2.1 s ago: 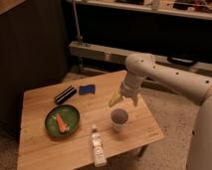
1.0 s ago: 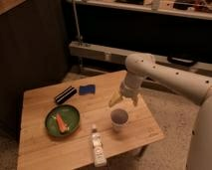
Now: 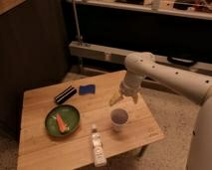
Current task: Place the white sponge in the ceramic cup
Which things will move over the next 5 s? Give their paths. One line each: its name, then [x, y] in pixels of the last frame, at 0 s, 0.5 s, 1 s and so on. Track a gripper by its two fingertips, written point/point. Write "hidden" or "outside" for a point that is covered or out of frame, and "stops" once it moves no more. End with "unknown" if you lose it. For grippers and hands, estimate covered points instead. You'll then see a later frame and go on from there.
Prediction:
robot's right gripper: [132, 102]/[112, 105] [128, 81]/[111, 89] [127, 79]/[111, 88] [115, 76]/[102, 88] [101, 74]/[91, 87] [99, 69]/[91, 84] [86, 62]/[83, 79] [82, 65]/[83, 82] [80, 70]/[81, 87] [78, 75]/[79, 91] [78, 80]/[79, 95]

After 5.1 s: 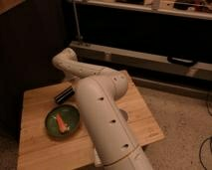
blue sponge: hidden hidden hidden hidden [92, 88] [95, 87] [99, 84] [106, 80] [121, 73] [124, 81] [123, 95]
robot's right gripper: [78, 80]/[79, 95] [81, 79]/[81, 94] [83, 83]/[83, 97] [83, 89]/[83, 97] [87, 90]/[87, 91] [89, 89]/[88, 90] [95, 85]/[94, 86] [104, 78]/[103, 78] [121, 74]/[121, 74] [123, 81]/[123, 82] [125, 97]/[124, 98]

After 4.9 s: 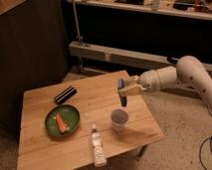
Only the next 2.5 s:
blue sponge: [122, 92] [125, 107] [111, 104] [116, 107] [118, 110] [117, 113]
robot's right gripper: [123, 94]/[123, 95] [122, 106]/[122, 107] [109, 103]/[108, 105] [116, 105]/[116, 107] [117, 108]/[116, 110] [118, 106]/[113, 119]

